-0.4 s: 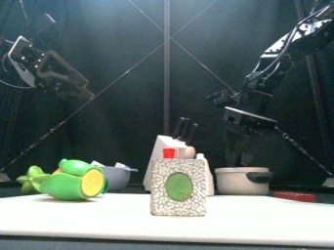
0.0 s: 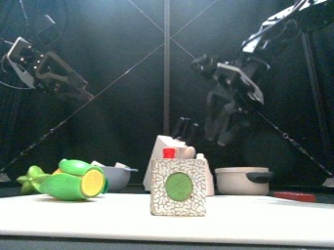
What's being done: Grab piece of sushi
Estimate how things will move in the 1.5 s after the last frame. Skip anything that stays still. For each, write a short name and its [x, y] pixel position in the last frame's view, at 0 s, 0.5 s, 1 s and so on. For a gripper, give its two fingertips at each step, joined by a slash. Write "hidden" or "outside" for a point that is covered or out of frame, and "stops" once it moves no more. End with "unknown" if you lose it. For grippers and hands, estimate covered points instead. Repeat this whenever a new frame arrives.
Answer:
robot's right gripper: [209, 127]/[224, 136] [182, 107]/[190, 124] [167, 120]/[176, 135] [170, 143]/[180, 153]

